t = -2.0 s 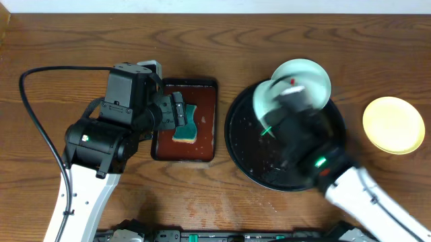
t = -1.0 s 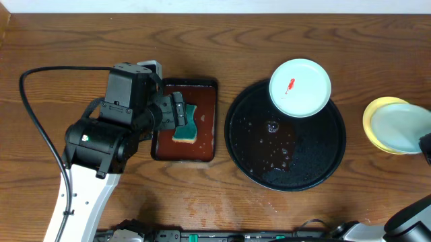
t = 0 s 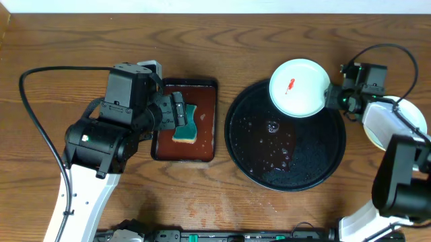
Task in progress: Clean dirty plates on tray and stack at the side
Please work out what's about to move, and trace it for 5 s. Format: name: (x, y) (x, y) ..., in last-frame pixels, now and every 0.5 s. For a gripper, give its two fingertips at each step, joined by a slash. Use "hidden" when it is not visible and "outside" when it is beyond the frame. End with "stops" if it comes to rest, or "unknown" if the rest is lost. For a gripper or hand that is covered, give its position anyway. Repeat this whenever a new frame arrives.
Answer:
pale green plate: (300, 87) (302, 97) (291, 125) (282, 134) (281, 133) (281, 133) (281, 133) (281, 133) (279, 134) (277, 134) (274, 135)
green and yellow sponge: (186, 124) (186, 124) (186, 124) (186, 124) (186, 124) (186, 124) (187, 125) (187, 126) (203, 122) (222, 117) (243, 117)
robot's left gripper: (152, 102)/(185, 101) (152, 102)/(185, 101) (152, 102)/(185, 101) (152, 102)/(185, 101) (151, 103)/(184, 101) (175, 121)/(193, 119) (189, 133)/(191, 133) (179, 122)/(196, 121) (185, 125)/(187, 125) (195, 106)/(197, 106) (249, 112)/(250, 113)
robot's right gripper: (325, 92)/(338, 95) (329, 99)/(329, 99) (324, 122)/(324, 122) (307, 136)/(307, 136) (302, 127)/(315, 125) (306, 121)/(318, 121) (306, 122)/(318, 122) (321, 120)/(336, 122) (314, 125)/(326, 127) (308, 130)/(315, 130) (299, 133)/(299, 133)

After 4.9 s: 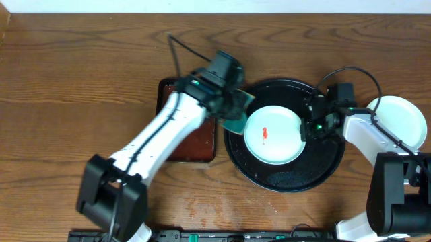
pale green plate: (275, 134) (272, 136) (269, 137) (266, 136) (266, 138) (263, 141) (263, 140) (263, 139) (261, 140) (261, 140) (267, 138)
green and yellow sponge: (237, 113) (265, 131) (260, 134) (255, 128) (269, 134) (244, 137) (259, 138) (268, 140) (255, 141) (229, 128) (200, 120)
robot's left gripper: (236, 108)/(237, 108) (275, 131)/(277, 132) (245, 129)/(247, 130) (257, 125)/(258, 125) (271, 133)/(272, 134) (236, 132)/(237, 132) (253, 129)/(255, 129) (278, 137)/(279, 138) (250, 137)/(251, 137) (231, 119)/(232, 119) (188, 110)/(190, 110)
robot's right gripper: (301, 132)/(301, 132) (298, 134)/(298, 134) (296, 134)/(296, 134) (294, 134)/(294, 134) (293, 134)/(293, 134) (290, 136)/(290, 136) (290, 136)/(290, 136) (291, 136)/(291, 136) (289, 136)/(289, 136) (289, 136)/(289, 136) (292, 135)/(292, 135)

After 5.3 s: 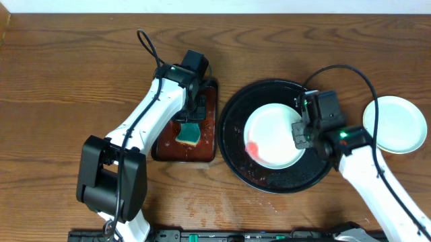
pale green plate: (275, 136) (274, 125) (273, 118) (273, 115) (276, 113) (277, 110) (300, 110) (349, 116) (394, 121) (388, 112) (388, 112)
robot's left gripper: (187, 118)/(194, 118) (173, 104)/(193, 104) (160, 102)/(193, 103) stops
robot's right gripper: (305, 127)/(305, 127) (302, 120)/(302, 120) (293, 110)/(293, 110) (291, 110)/(291, 110) (292, 110)/(292, 110) (292, 110)/(292, 110) (310, 105)/(310, 105) (416, 125)/(416, 125) (411, 129)/(417, 138) (371, 108)/(385, 115) (303, 136)/(334, 130)

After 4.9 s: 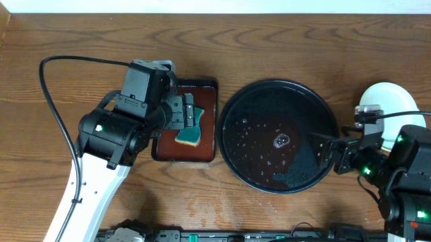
robot's left gripper: (160, 102)/(193, 103) (160, 102)/(193, 103) (160, 102)/(193, 103) (160, 102)/(193, 103) (160, 102)/(193, 103) (153, 92)/(187, 93) (112, 115)/(143, 108) (109, 134)/(138, 129) (118, 139)/(146, 134) stops
robot's right gripper: (308, 134)/(339, 129) (310, 124)/(344, 118) (295, 149)/(329, 136) stops

